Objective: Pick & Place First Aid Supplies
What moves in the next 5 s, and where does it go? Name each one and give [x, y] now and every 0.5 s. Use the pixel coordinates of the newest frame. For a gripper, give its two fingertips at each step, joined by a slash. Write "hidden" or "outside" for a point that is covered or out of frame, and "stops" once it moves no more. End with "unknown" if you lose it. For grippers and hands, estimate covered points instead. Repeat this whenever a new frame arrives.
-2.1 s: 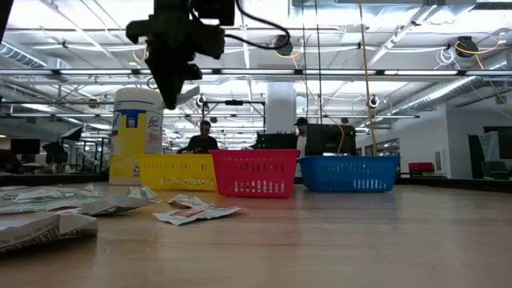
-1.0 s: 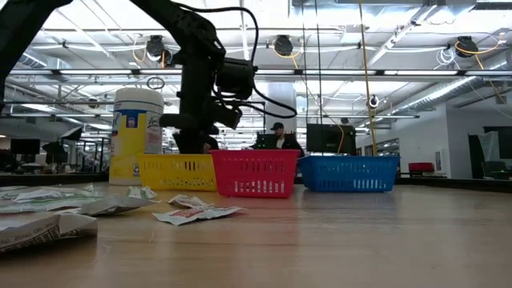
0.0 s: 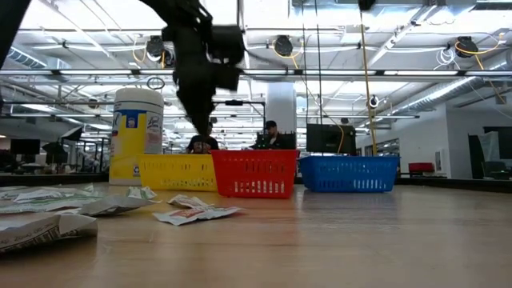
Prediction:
white printed sachet: [110, 206] [110, 206] [110, 206] [110, 206] [110, 206] [110, 206] [110, 206] [110, 206] [110, 206] [109, 205] [101, 180]
robot's left gripper: [206, 141]/[205, 137] [231, 47]/[227, 31] outside outside outside [103, 19]/outside [99, 51]/[100, 35] [122, 78]/[136, 54] [121, 159]/[137, 149] [117, 205]/[130, 204] [111, 190]/[111, 190]
robot's right gripper: outside [393, 22]/[384, 37] [413, 58]/[402, 72] [412, 73]/[403, 83] [397, 77]/[392, 86] [396, 66]/[391, 75] stops

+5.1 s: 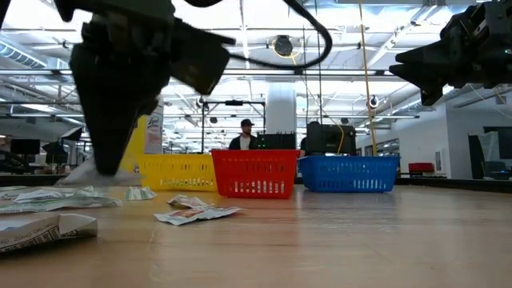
white printed sachet: [99, 174] [121, 112] [171, 122] [190, 134] [238, 137] [262, 146] hidden hidden hidden hidden hidden
robot's left gripper: [110, 172]/[109, 171] [110, 105]/[110, 105] [168, 121]/[168, 120] [192, 133]/[192, 133] [238, 135]/[238, 135] [267, 146]/[267, 146] [264, 164]/[264, 165] [258, 146]/[258, 146] [236, 142]/[236, 138] [239, 122]/[234, 116] [198, 70]/[167, 48]

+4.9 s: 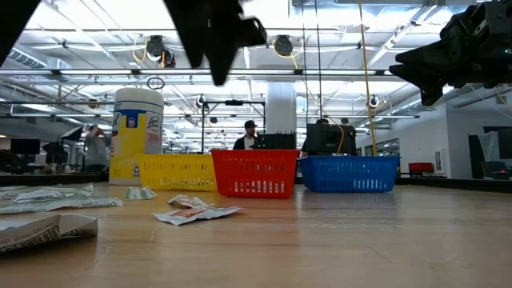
white packet with barcode: [43, 232] [43, 232] [43, 232] [42, 232] [43, 229] [83, 152] [160, 60] [198, 93] [210, 122] hidden hidden
robot's left gripper: [213, 82]/[190, 65] [127, 23]/outside [93, 37]/outside [70, 204]/outside [69, 241]/outside [102, 138]/[99, 137] [157, 46]/[156, 45] [218, 100]/[218, 100] [216, 128]/[216, 127] [244, 135]/[244, 135] [265, 145]/[265, 145]

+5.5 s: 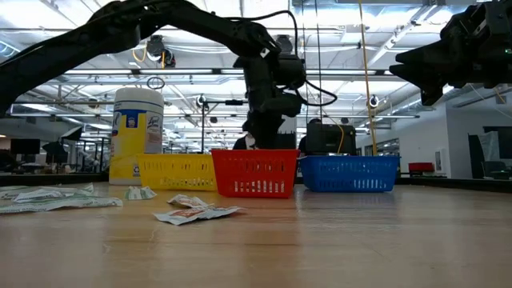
crinkled white sachet: [42, 195] [42, 195] [42, 195] [42, 195] [42, 195] [42, 195] [42, 195] [42, 195] [39, 194] [50, 158] [74, 131]
robot's left gripper: [272, 158]/[274, 157] [263, 157]/[275, 153] [235, 148]/[253, 145] [235, 135]/[253, 131] [182, 127]/[202, 117] [88, 129]/[106, 119] [59, 139]/[77, 129] [42, 191]/[57, 192] [45, 204]/[50, 206] [61, 172]/[62, 172] [67, 115]/[66, 115]

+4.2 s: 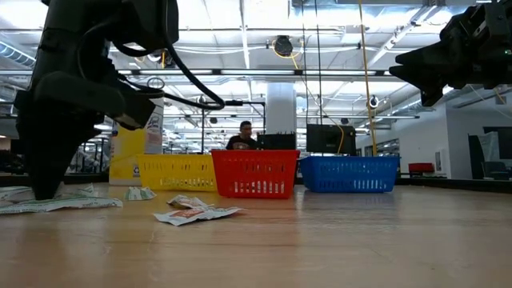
crinkled white sachet: [38, 193] [56, 140] [84, 127] [112, 117] [166, 126] [183, 131] [235, 139] [266, 147] hidden hidden hidden
robot's left gripper: [48, 205]/[48, 205] [68, 148]/[68, 148] [68, 104]/[68, 104] [115, 115]/[115, 115] [167, 131]/[167, 130] [183, 135]/[183, 135] [238, 137]/[238, 137] [273, 143]/[273, 143] [273, 153]/[278, 149] [257, 144]/[267, 136] [220, 133]/[227, 125]

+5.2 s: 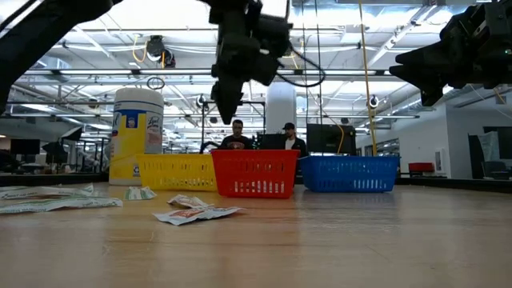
white packet with red print: [195, 214] [195, 214] [195, 214] [195, 214] [195, 214] [190, 214] [200, 220] [203, 212] [200, 202] [187, 187] [174, 172]
robot's left gripper: [225, 124]/[230, 113] [223, 102]/[221, 84] [195, 64]/[180, 24] [205, 100]/[214, 66] [211, 196]/[229, 191] [209, 214]/[213, 215] [223, 217]/[223, 217] [230, 213]/[234, 213] [204, 202]/[208, 206] [200, 218]/[200, 224] [191, 204]/[191, 204]

